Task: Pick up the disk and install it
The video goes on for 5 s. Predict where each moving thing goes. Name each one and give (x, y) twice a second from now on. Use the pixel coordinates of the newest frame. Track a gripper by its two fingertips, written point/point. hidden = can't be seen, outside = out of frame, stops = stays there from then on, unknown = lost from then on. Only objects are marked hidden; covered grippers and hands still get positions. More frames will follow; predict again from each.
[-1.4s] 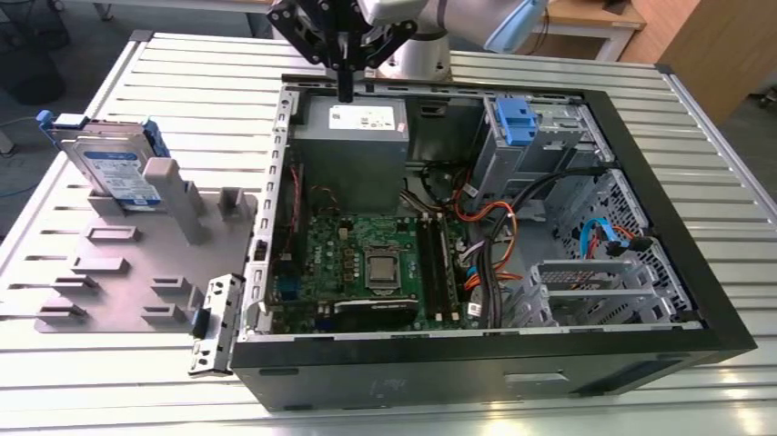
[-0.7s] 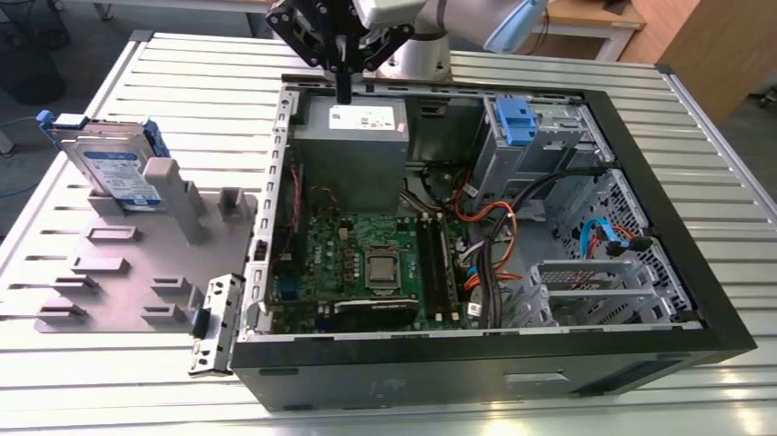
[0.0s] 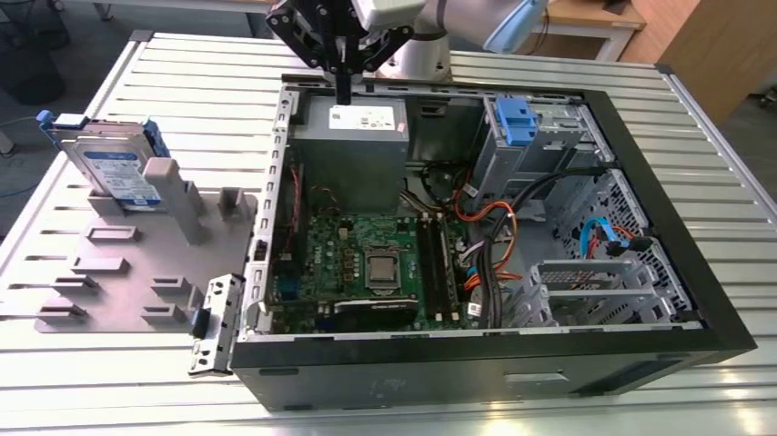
robot gripper: (340, 103)/(347, 103) (338, 104)/(346, 104) (336, 104)/(344, 104) (334, 104)/(341, 104) (331, 104)/(339, 104) (329, 104)/(336, 104) (327, 104)/(334, 104) (324, 103)/(331, 103) (320, 103)/(328, 103) stops

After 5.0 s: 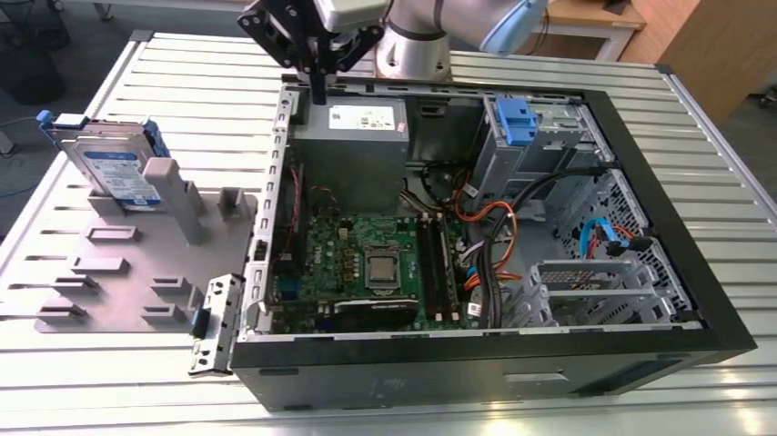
robot gripper: (316, 103)/(323, 103) (314, 103)/(321, 103) (312, 103)/(320, 103) (311, 102)/(318, 102) (309, 102)/(316, 102) (307, 102)/(314, 102) (305, 102)/(312, 102) (302, 102)/(309, 102) (299, 101)/(306, 101) stops

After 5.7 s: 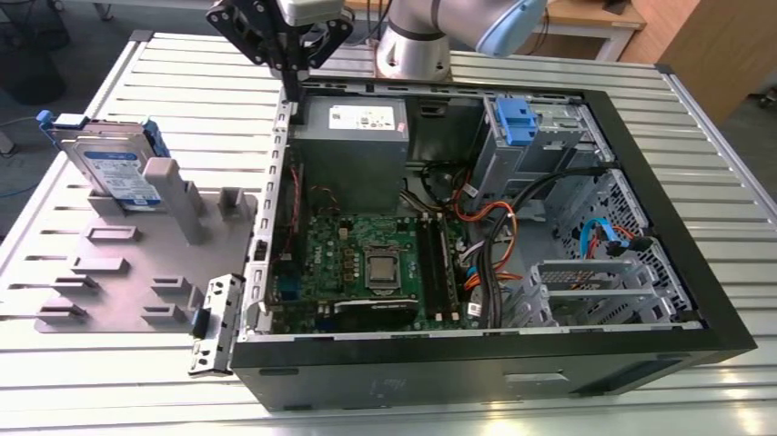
robot gripper: (290, 101)/(297, 101) (288, 101)/(296, 101) (287, 101)/(294, 101) (285, 101)/(292, 101) (284, 101)/(291, 101) (282, 100)/(289, 100) (280, 100)/(287, 100) (278, 100)/(285, 100) stops

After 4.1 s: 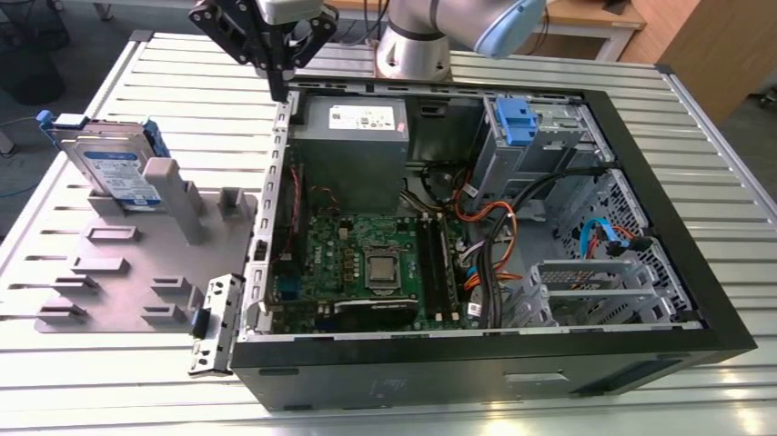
robot gripper: (276, 99)/(283, 99) (274, 99)/(281, 99) (272, 99)/(279, 99) (270, 99)/(278, 99) (268, 99)/(275, 99) (266, 99)/(273, 99) (263, 99)/(271, 99) (261, 98)/(268, 98) stops

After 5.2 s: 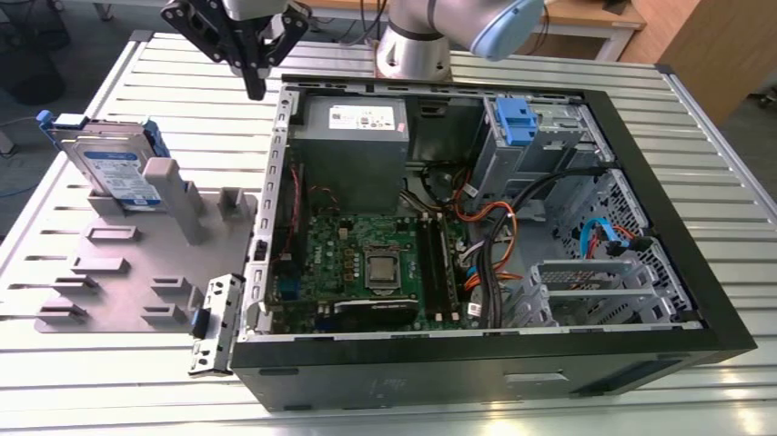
robot gripper: (254, 98)/(261, 98) (250, 97)/(257, 97) (245, 97)/(253, 97) (240, 97)/(247, 97) (234, 97)/(242, 97) (228, 97)/(236, 97) (220, 96)/(227, 96) (209, 95)/(217, 95) (199, 93)/(206, 93) (188, 92)/(195, 92) (180, 91)/(187, 91)

